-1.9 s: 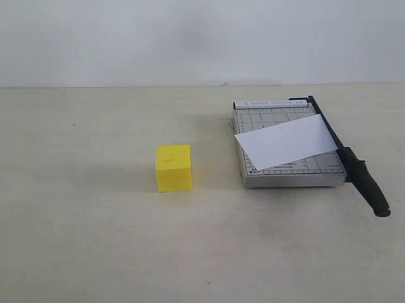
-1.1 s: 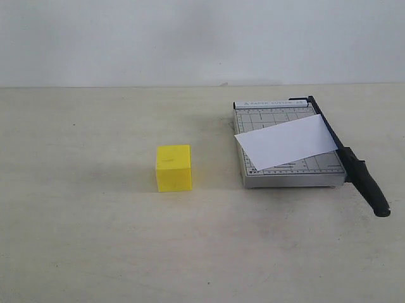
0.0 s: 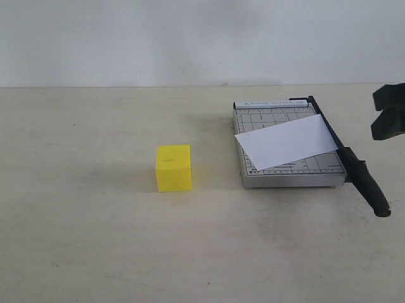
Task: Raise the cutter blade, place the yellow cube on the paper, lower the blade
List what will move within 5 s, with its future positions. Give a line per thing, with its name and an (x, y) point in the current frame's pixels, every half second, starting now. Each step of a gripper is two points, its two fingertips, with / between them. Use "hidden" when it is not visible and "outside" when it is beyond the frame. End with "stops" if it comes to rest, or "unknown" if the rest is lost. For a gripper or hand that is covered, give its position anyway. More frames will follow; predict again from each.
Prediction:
black cutter blade with handle: (353, 163) (354, 160) (354, 158) (355, 155) (357, 142) (359, 129) (361, 116) stops
robot's right gripper: (317, 94)/(352, 94) (304, 146)/(334, 143) (302, 167)/(326, 164) (307, 151)/(319, 150) (312, 89)/(324, 88) (298, 66)/(326, 61) (325, 106)/(353, 103) (389, 139)/(389, 139) outside stops

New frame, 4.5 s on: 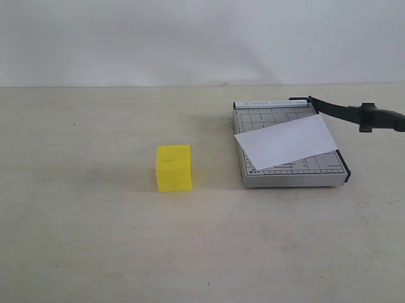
white paper strip: (287, 142) (287, 142) (287, 142) (287, 142) (287, 142) (287, 142) (287, 142) (287, 142) (287, 142) (289, 142) (298, 142)
robot's left gripper: outside outside outside outside (31, 13)/(33, 13) (201, 94)/(203, 95) (267, 121)/(269, 122) (257, 142)/(259, 144) (254, 132)/(256, 133) (251, 139)/(253, 141) (261, 136)/(262, 138)

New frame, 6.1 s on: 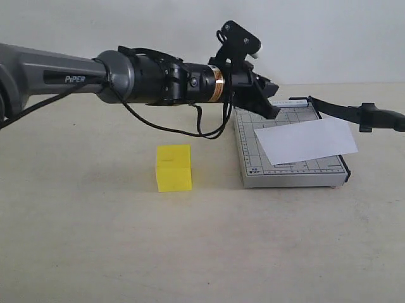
yellow cube: (173, 168) (173, 168) (173, 168) (173, 168) (173, 168) (173, 168) (173, 168) (171, 169) (174, 163) (231, 127) (270, 106)
robot's left gripper: (269, 84)/(278, 91) (154, 85)/(187, 84) (133, 129)/(167, 129) (142, 138)/(186, 134) (161, 133)/(208, 133) (159, 140)/(205, 140) (150, 146)/(197, 148) (150, 157)/(196, 160) (160, 159)/(190, 161) (226, 91)/(254, 99) (265, 106)/(289, 116)
robot's right gripper: outside (398, 131)/(398, 131) (401, 129)/(401, 130) (401, 129)/(401, 129) (401, 129)/(401, 129) (401, 129)/(401, 129) (402, 128)/(402, 128) stops

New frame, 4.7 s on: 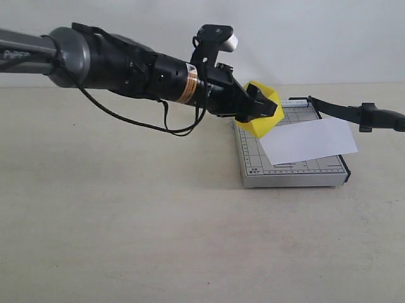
yellow cube: (259, 109) (277, 104) (276, 112) (275, 118) (276, 121) (279, 122) (278, 122) (278, 121) (281, 121) (286, 126) (287, 132)
robot's left gripper: (251, 101)/(276, 111) (270, 95)/(293, 106) (273, 105)/(296, 118) (271, 109)/(292, 124) (270, 110)/(292, 125) (275, 111)/(297, 128) (274, 111)/(296, 128) (274, 110)/(296, 126) (279, 111)/(301, 127) (280, 111)/(302, 128) (283, 110)/(305, 126)

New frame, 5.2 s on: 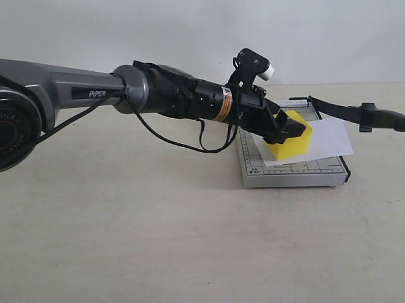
robot's left gripper: (281, 112)/(305, 131) (282, 108)/(307, 127) (248, 47)/(249, 47) (228, 43)/(228, 42) outside outside outside outside outside outside outside

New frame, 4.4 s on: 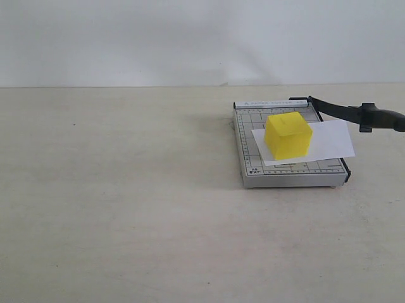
robot's right gripper: outside outside outside outside outside outside outside outside (400, 115)/(400, 115) (334, 35)/(369, 31) (332, 68)/(375, 57)

